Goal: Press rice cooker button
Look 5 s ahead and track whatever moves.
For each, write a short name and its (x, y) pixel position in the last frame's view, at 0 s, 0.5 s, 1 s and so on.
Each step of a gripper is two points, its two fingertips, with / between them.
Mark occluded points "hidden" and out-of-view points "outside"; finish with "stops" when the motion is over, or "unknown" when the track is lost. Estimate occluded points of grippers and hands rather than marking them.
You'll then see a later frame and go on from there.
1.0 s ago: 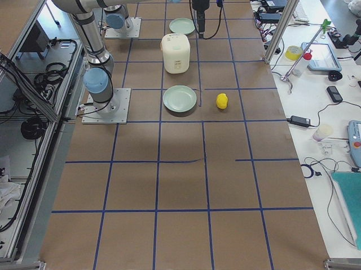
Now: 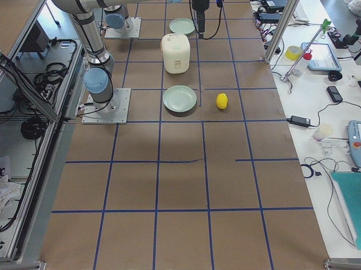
cream rice cooker lid: (175, 42) (175, 42) (175, 42) (175, 42) (175, 42) (175, 42) (175, 40) (175, 37) (175, 33) (174, 28) (173, 23)
black robot gripper: (201, 38)/(201, 37) (201, 38)/(201, 37) (200, 37)/(200, 36) (196, 37)/(196, 36) (189, 40)/(189, 39) (181, 45)/(181, 44) (178, 46)/(178, 45) (180, 42)/(180, 41) (185, 40)/(185, 39) (194, 40)/(194, 39) (202, 40)/(202, 39)

